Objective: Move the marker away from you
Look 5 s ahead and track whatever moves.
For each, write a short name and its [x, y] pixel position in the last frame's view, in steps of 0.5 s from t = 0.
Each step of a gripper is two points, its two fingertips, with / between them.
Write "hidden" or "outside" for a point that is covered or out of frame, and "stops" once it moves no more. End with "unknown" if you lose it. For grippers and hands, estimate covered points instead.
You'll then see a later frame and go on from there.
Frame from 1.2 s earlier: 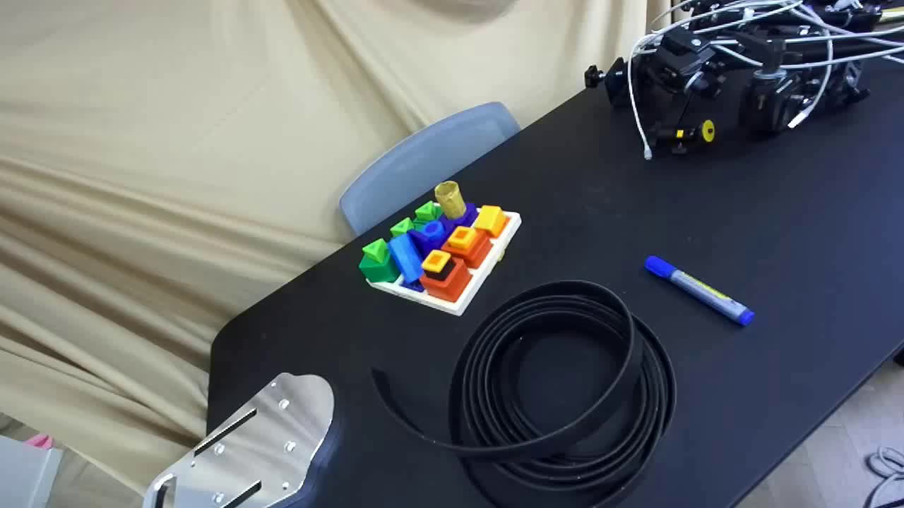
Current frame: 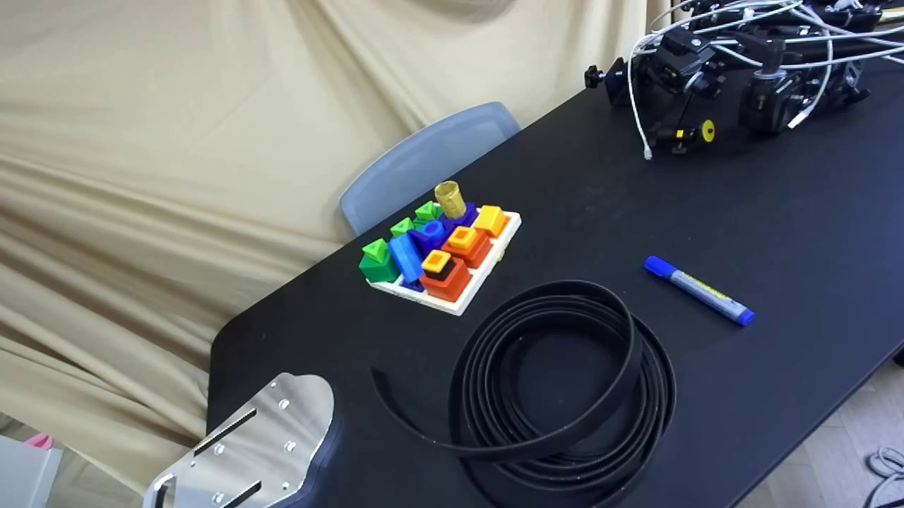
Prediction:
blue and grey marker: [699, 291] [699, 291] [699, 291] [699, 291] [699, 291] [699, 291] [699, 291] [699, 291] [703, 288] [688, 267] [664, 242]
black robot gripper: outside outside [763, 73]/[828, 25] [743, 106]/[808, 55] [708, 184]/[771, 124] [695, 229]/[754, 175] [686, 269]/[741, 222] [677, 309]/[728, 269] [689, 294]/[704, 280] [674, 271]/[684, 261] [650, 246]/[660, 236]

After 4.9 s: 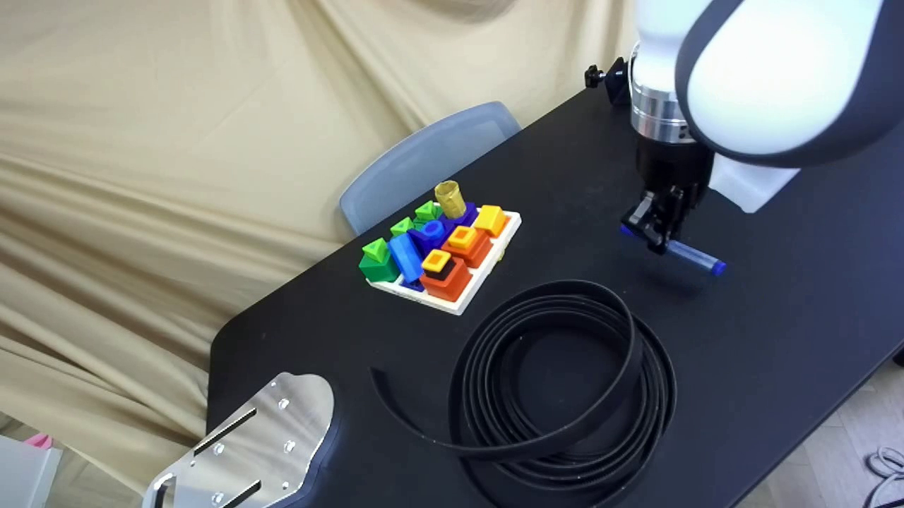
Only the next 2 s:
blue and grey marker: [672, 247] [611, 213] [576, 233] [573, 245] [572, 250]
black robot gripper: [658, 251]/[668, 241] [598, 217]/[608, 207] [566, 237]/[576, 227] [561, 250]/[573, 238] [544, 245]/[577, 221]

